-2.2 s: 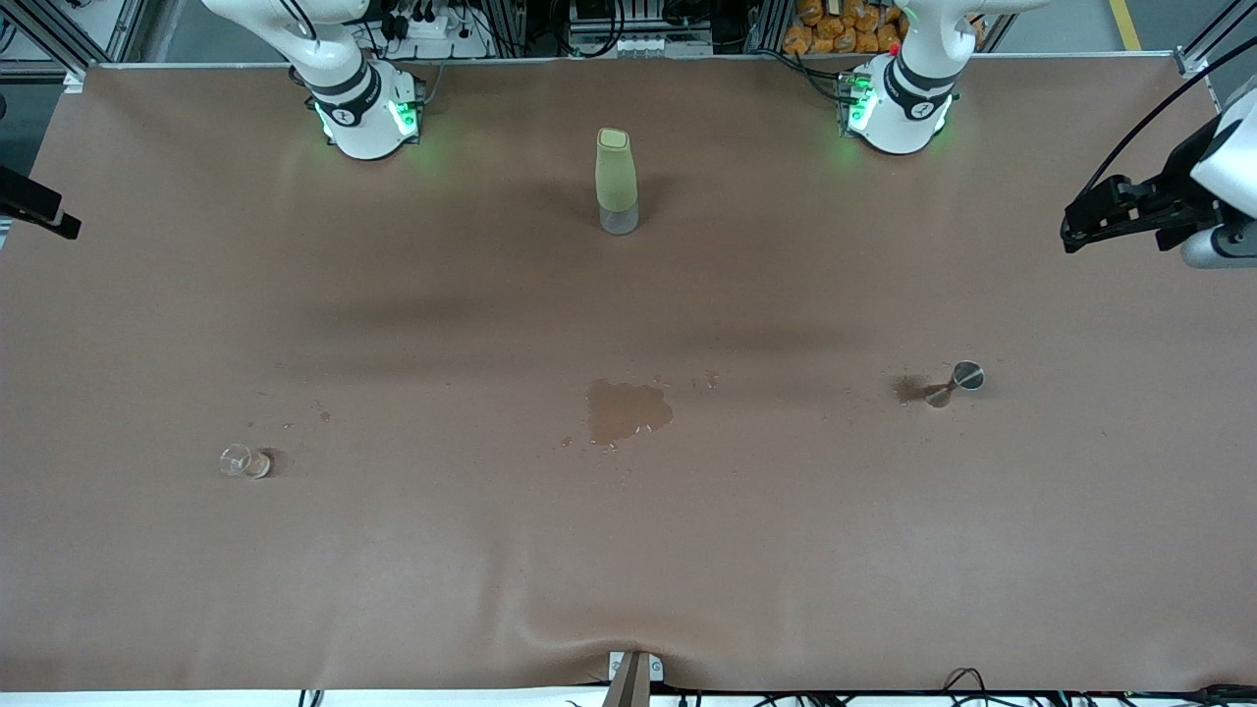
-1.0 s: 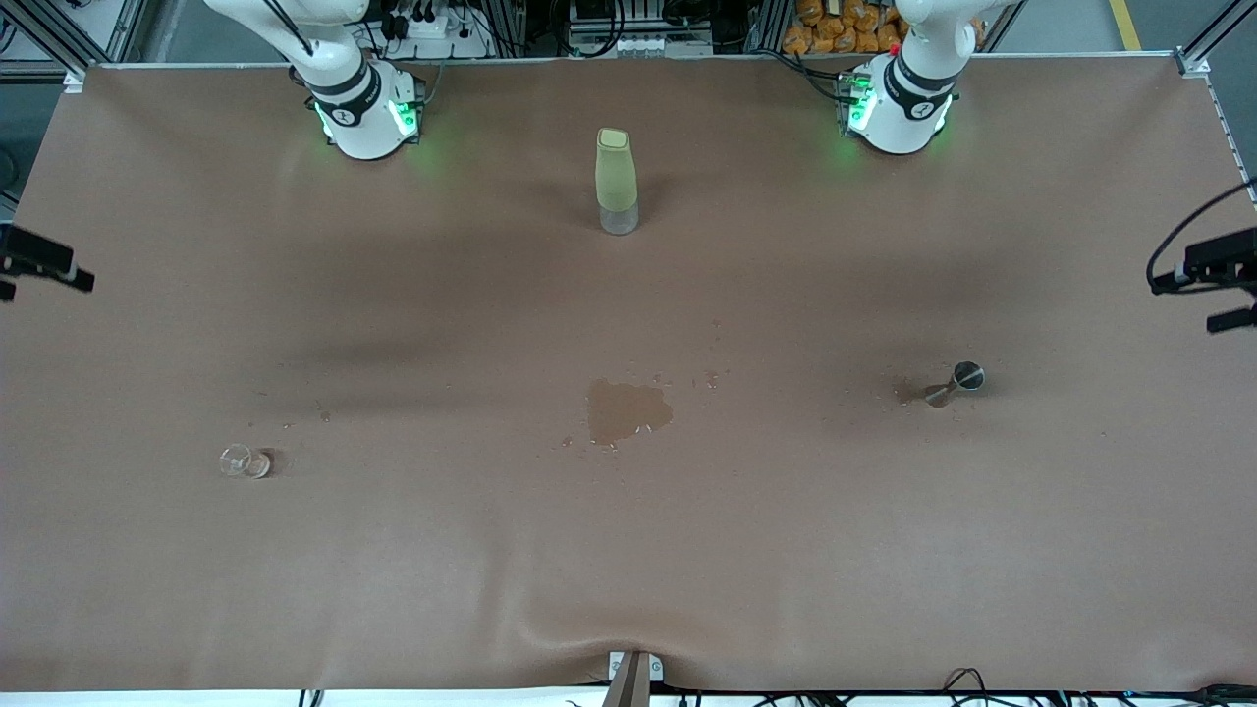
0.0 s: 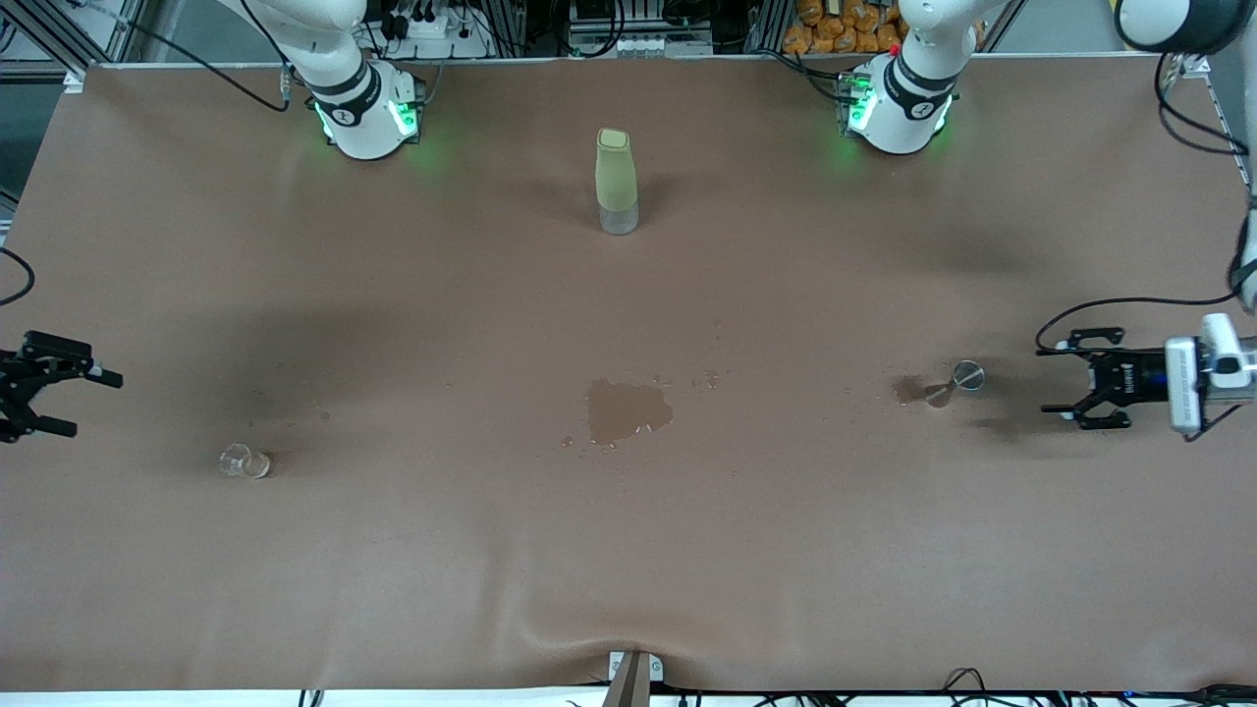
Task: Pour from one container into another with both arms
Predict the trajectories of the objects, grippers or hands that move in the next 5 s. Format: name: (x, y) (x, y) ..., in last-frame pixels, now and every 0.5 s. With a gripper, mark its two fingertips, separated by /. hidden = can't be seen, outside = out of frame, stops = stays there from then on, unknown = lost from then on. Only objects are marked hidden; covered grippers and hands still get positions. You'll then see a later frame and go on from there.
metal jigger: (955, 385) (955, 385) (955, 385) (955, 385) (955, 385) (955, 385) (955, 384) (955, 382) (953, 385) (940, 393) (914, 398)
robot's left gripper: (1037, 356)/(1043, 407) (1000, 376)/(1008, 418) (975, 377)/(981, 414) (965, 372)/(968, 408) (959, 367)/(961, 403) (947, 366)/(947, 398) (941, 370)/(941, 394) (941, 377)/(941, 388) (946, 380)/(947, 392) (929, 387)/(928, 399) (891, 389)/(889, 401)
robot's right gripper: (78, 429)/(121, 384) (123, 453)/(153, 401) (137, 452)/(164, 398) (164, 458)/(190, 405) (185, 465)/(209, 413) (201, 471)/(224, 420) (206, 482)/(234, 432) (217, 489)/(246, 440) (231, 494)/(259, 446) (245, 496)/(272, 448) (255, 496)/(281, 448)

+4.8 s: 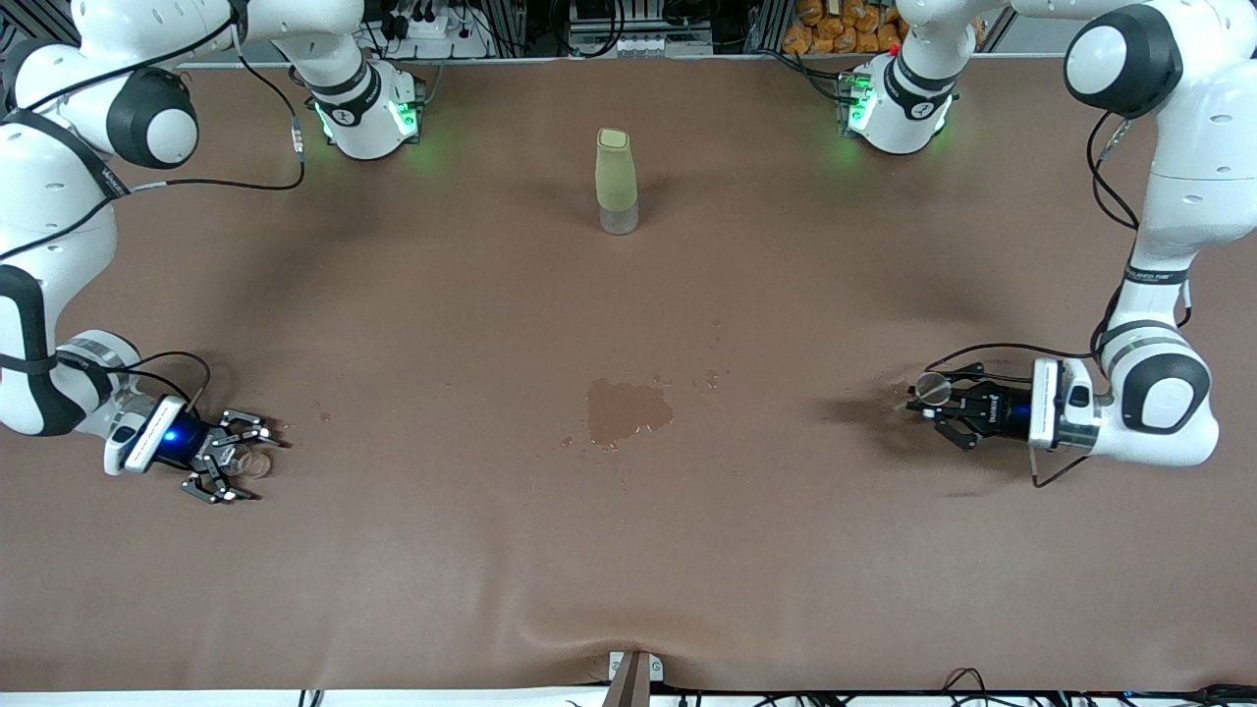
small clear glass: (244, 462) (247, 462) (250, 462) (255, 466) (261, 473) (285, 480) (373, 491) (457, 492) (505, 482) (545, 471) (571, 457)
metal jigger: (921, 397) (904, 399) (886, 402) (877, 404) (874, 406) (866, 409) (866, 412) (866, 412) (870, 411) (859, 410) (790, 407)
robot's left gripper: (909, 391)/(908, 403) (874, 388)/(872, 400) (868, 396)/(866, 409) (870, 402)/(868, 415) (863, 401)/(860, 414) (854, 403)/(852, 416) (854, 408)/(852, 421) (855, 409)/(853, 422) (863, 409)/(861, 423) (860, 404)/(858, 418) (780, 405)/(778, 417)
robot's right gripper: (252, 496)/(278, 447) (261, 494)/(283, 454) (277, 480)/(281, 473) (278, 480)/(282, 473) (284, 489)/(288, 480) (313, 494)/(316, 486) (404, 505)/(406, 496) (497, 508)/(499, 498) (565, 493)/(566, 483) (589, 485)/(591, 475) (617, 470)/(618, 460)

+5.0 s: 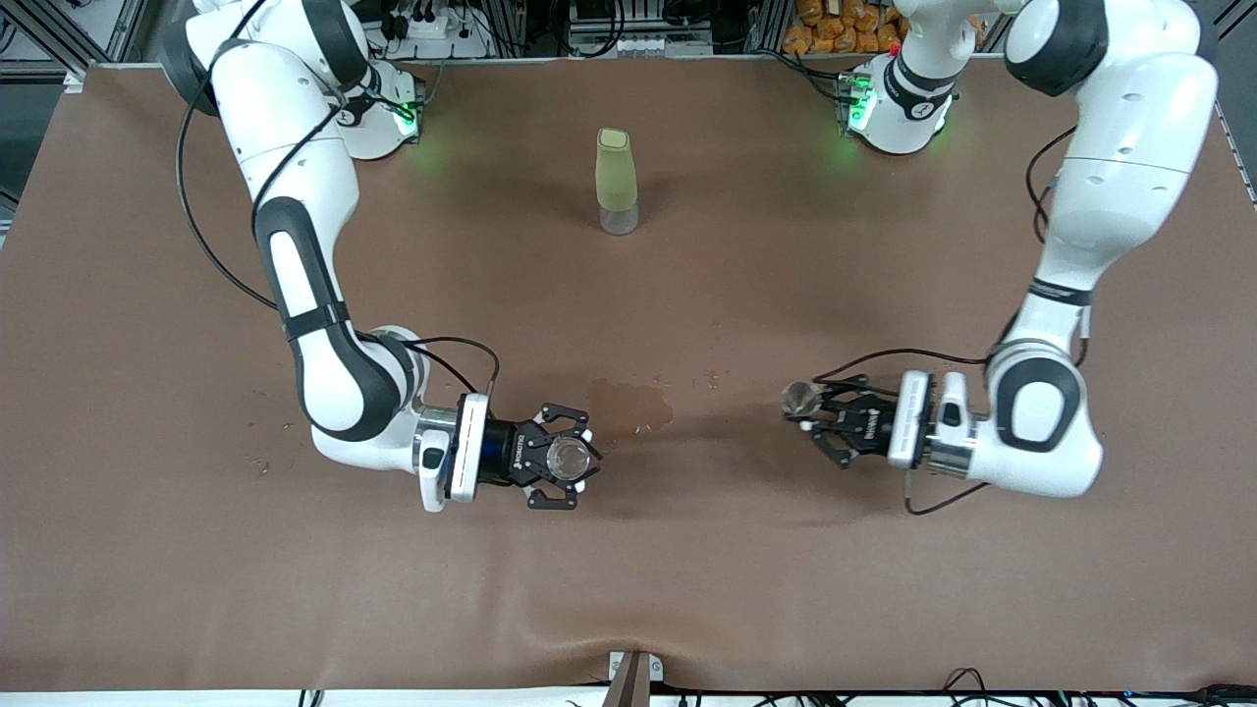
small clear glass: (570, 458) (587, 449) (615, 437) (635, 427) (652, 418) (659, 403) (664, 386) stops
metal jigger: (795, 405) (722, 440) (679, 452) (656, 456) (643, 457) (642, 459) (641, 457) (646, 452) (656, 450) stops
robot's left gripper: (788, 402)/(785, 415) (714, 437)/(714, 451) (662, 450)/(663, 463) (636, 449)/(638, 462) (635, 455)/(637, 468) (633, 460)/(636, 473) (632, 459)/(634, 472) (632, 452)/(634, 465) (644, 451)/(645, 464) stops
robot's right gripper: (615, 471)/(617, 461) (633, 462)/(634, 451) (659, 450)/(660, 439) (678, 440)/(680, 430) (699, 428)/(701, 417) (710, 409)/(712, 400) (712, 386)/(714, 377) (718, 379)/(720, 370) stops

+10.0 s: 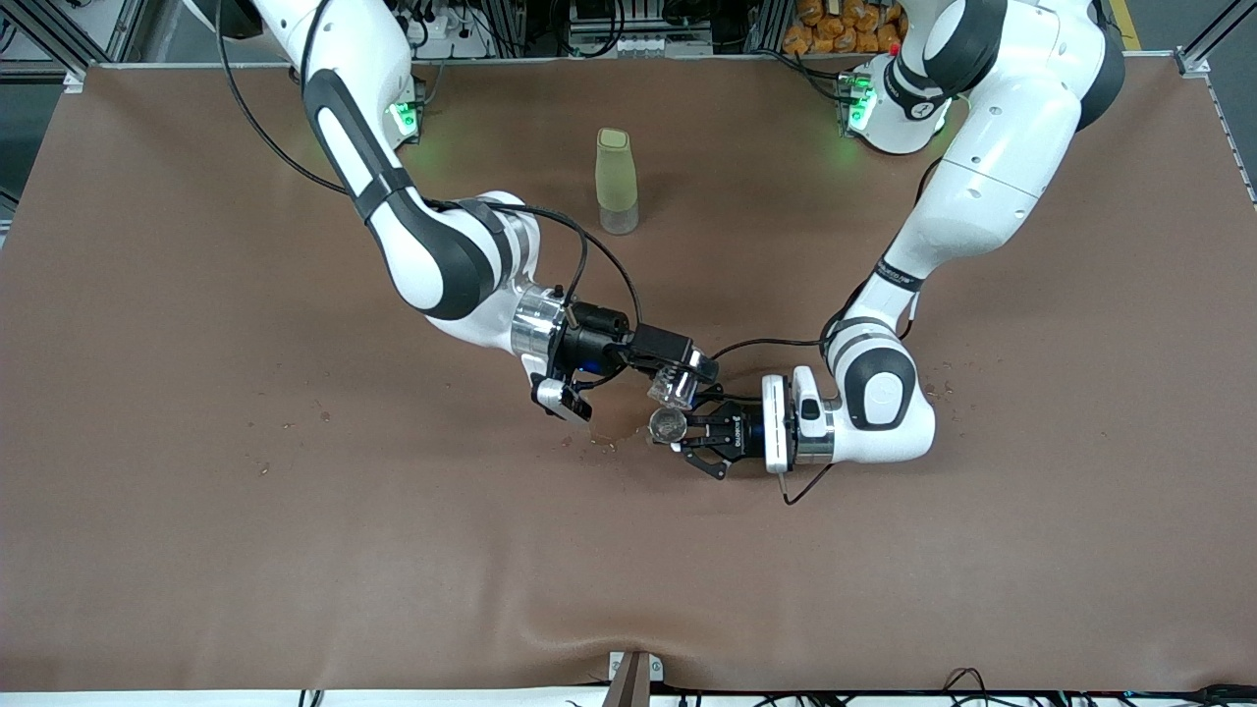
small clear glass: (674, 387) (673, 389) (670, 397) (670, 396) (667, 397) (643, 410) (568, 454) (486, 478) (404, 493) (334, 472) (292, 460)
metal jigger: (666, 430) (666, 430) (672, 432) (676, 434) (684, 436) (703, 438) (757, 438) (825, 428) (890, 417) (926, 401) (949, 392)
robot's left gripper: (653, 426)/(653, 440) (653, 425)/(653, 439) (661, 428)/(661, 442) (664, 428)/(664, 442) (670, 433)/(671, 446) (686, 434)/(686, 448) (740, 434)/(740, 448) (821, 426)/(820, 439) (873, 414)/(872, 427) (911, 402)/(910, 414) (938, 389)/(938, 401)
robot's right gripper: (735, 382)/(734, 379) (735, 384)/(734, 381) (730, 393)/(728, 391) (731, 392)/(729, 390) (731, 392)/(730, 388) (708, 404)/(709, 399) (622, 458)/(624, 452) (524, 496)/(526, 489) (452, 494)/(454, 486) (372, 471)/(373, 463) (321, 460)/(323, 452)

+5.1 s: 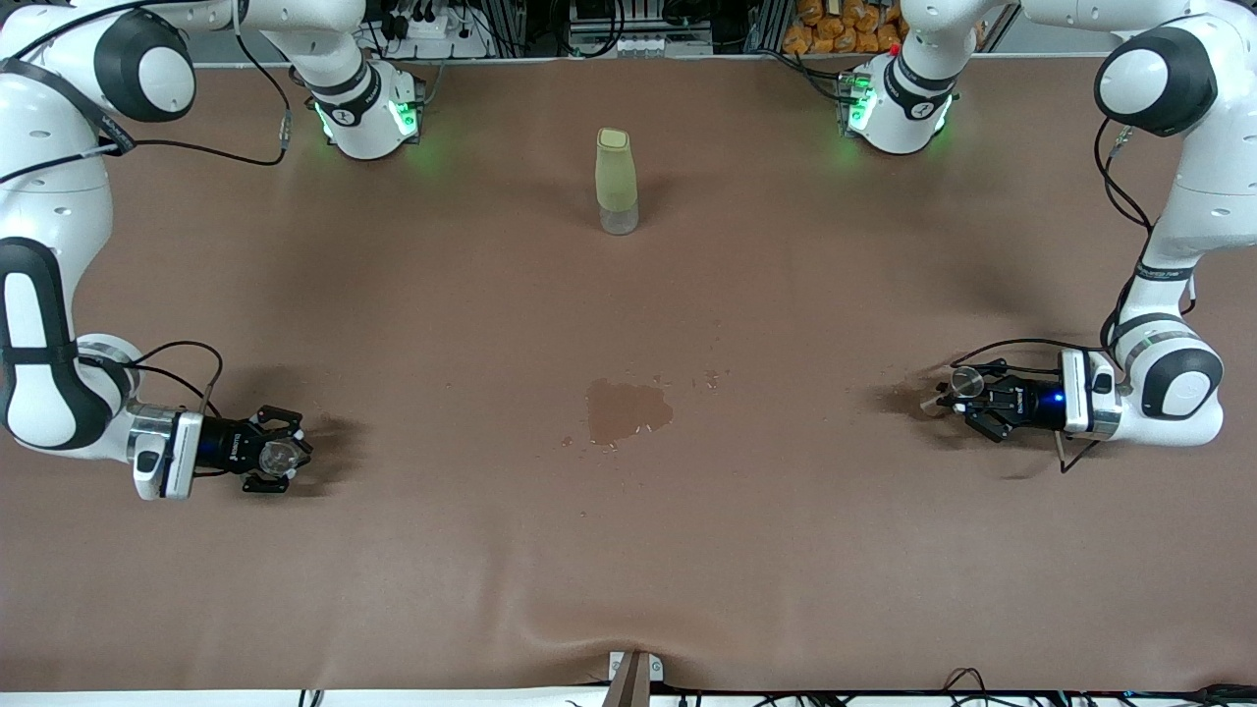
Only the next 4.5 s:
robot's left gripper: (938, 388)/(938, 399) (935, 383)/(935, 394) (928, 380)/(928, 391) (934, 372)/(933, 400) (969, 353)/(963, 403) (1020, 354)/(1014, 407) (1059, 350)/(1061, 398) (1040, 346)/(1067, 380) (1018, 352)/(1076, 376) (1044, 333)/(1118, 353)
robot's right gripper: (318, 461)/(320, 452) (304, 478)/(306, 470) (305, 485)/(308, 477) (303, 494)/(308, 484) (281, 511)/(302, 466) (264, 506)/(284, 455) (229, 499)/(248, 445) (223, 499)/(243, 447) (175, 484)/(207, 430) (164, 430)/(212, 383)

